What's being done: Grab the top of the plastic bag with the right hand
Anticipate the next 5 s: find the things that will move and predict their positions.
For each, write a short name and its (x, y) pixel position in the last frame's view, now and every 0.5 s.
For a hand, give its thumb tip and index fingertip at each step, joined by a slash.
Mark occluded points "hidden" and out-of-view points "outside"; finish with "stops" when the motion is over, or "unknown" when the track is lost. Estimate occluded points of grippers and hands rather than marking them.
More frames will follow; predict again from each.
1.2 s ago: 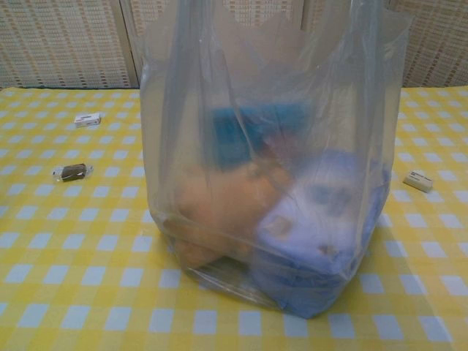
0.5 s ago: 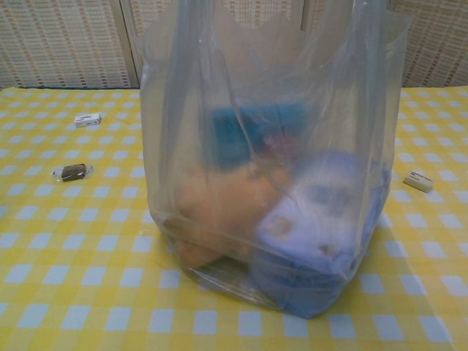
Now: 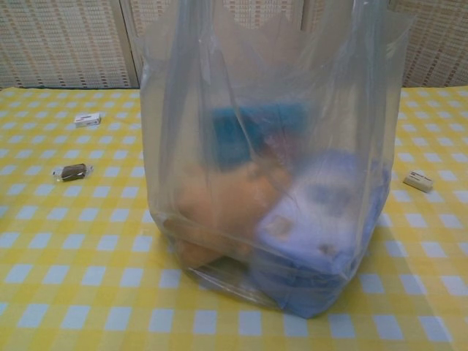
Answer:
translucent plastic bag with items: (269, 165) (269, 165) (269, 165) (269, 165) (269, 165) (269, 165) (270, 165) (271, 167) (269, 169) (266, 170) (258, 168)
right robot hand: outside (467, 0)/(445, 0) (461, 0)/(402, 0) (430, 0)/(367, 0) (409, 0)/(347, 0) (389, 0)/(326, 0) (360, 0)/(295, 0) (332, 0)/(269, 0) (300, 0)/(236, 0) (266, 0)/(200, 0) (227, 0)/(160, 0)

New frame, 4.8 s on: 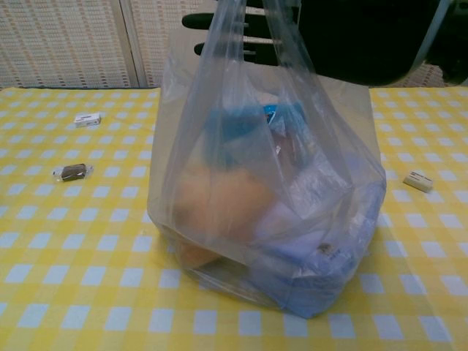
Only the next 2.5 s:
translucent plastic bag with items: (265, 170) (249, 167) (238, 166) (229, 163) (232, 161) (242, 160)
right robot hand: (249, 0)/(183, 0) (194, 0)/(126, 0) (160, 0)/(92, 0) (144, 0)/(91, 0) (172, 0)/(143, 0) (205, 0)/(183, 0)

